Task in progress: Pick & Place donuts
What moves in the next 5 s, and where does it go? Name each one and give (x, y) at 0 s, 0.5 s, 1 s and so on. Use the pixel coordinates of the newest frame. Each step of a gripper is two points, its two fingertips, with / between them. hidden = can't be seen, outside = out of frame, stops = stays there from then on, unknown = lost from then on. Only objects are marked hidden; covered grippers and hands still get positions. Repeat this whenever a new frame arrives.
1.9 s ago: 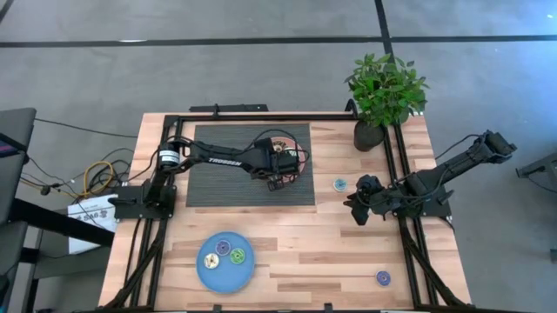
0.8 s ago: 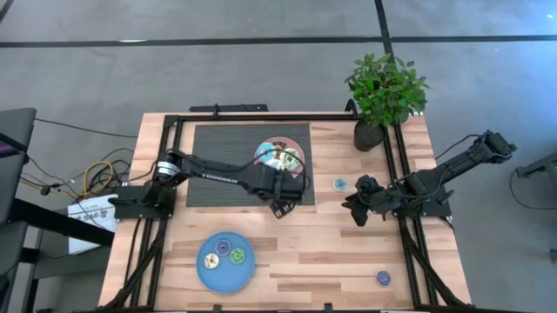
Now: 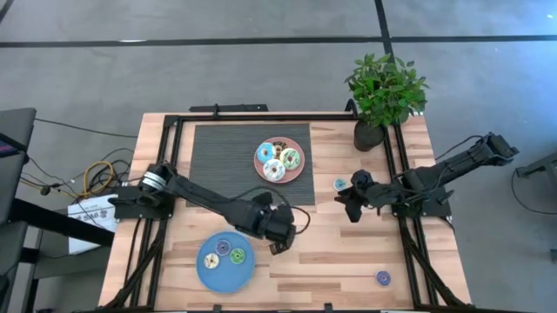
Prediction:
small light blue donut: (339, 184) (339, 184) hidden hidden hidden hidden (272, 232) (237, 265) hidden hidden (235, 273)
robot's left gripper: (280, 223)/(280, 223) (255, 218)/(255, 218) (232, 206)/(232, 206) stops
robot's right gripper: (336, 199)/(338, 194) (341, 192)/(346, 189) (334, 187)/(350, 180) (334, 187)/(348, 181) (335, 187)/(345, 184) (322, 197)/(331, 192) (269, 238)/(272, 227) (239, 273)/(240, 259) (238, 282)/(238, 268) (238, 284)/(238, 266) (243, 258)/(246, 240)

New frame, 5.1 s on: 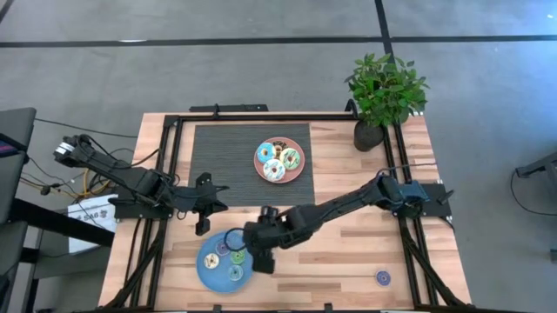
small purple donut: (383, 277) (383, 277) (383, 277) (383, 277) (383, 277) (383, 277) hidden hidden hidden hidden (254, 270)
robot's left gripper: (229, 208)/(229, 208) (228, 206)/(228, 206) (230, 183)/(230, 183) (218, 180)/(218, 180) stops
robot's right gripper: (252, 252)/(254, 235) (289, 241)/(292, 233) (308, 235)/(312, 230) (324, 232)/(328, 227) (343, 238)/(347, 233) (366, 269)/(373, 257) (379, 279)/(391, 261) (382, 287)/(391, 271) (380, 285)/(387, 274) (366, 282)/(372, 274) (283, 275)/(287, 266)

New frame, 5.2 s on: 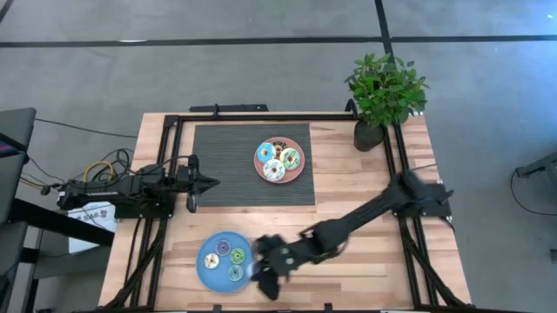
small purple donut: (254, 270) (228, 274) (226, 271) (224, 268) stops
robot's right gripper: (255, 280)/(259, 270) (226, 284)/(230, 275) (218, 280)/(222, 272) (222, 274)/(226, 264) (223, 273)/(229, 261) (220, 264)/(227, 252) (226, 267)/(232, 254) (226, 264)/(230, 257) (230, 259)/(231, 257) (225, 263)/(225, 262) (225, 265)/(225, 265)

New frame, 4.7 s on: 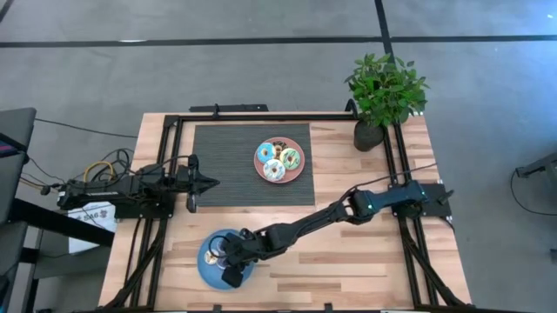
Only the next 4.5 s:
robot's right gripper: (225, 262)/(225, 262) (225, 264)/(225, 264) (233, 259)/(233, 259) (283, 238)/(283, 238) (325, 213)/(325, 213) (327, 197)/(327, 197) (337, 193)/(337, 193) (343, 193)/(343, 193) (350, 193)/(350, 193) (350, 193)/(350, 193)

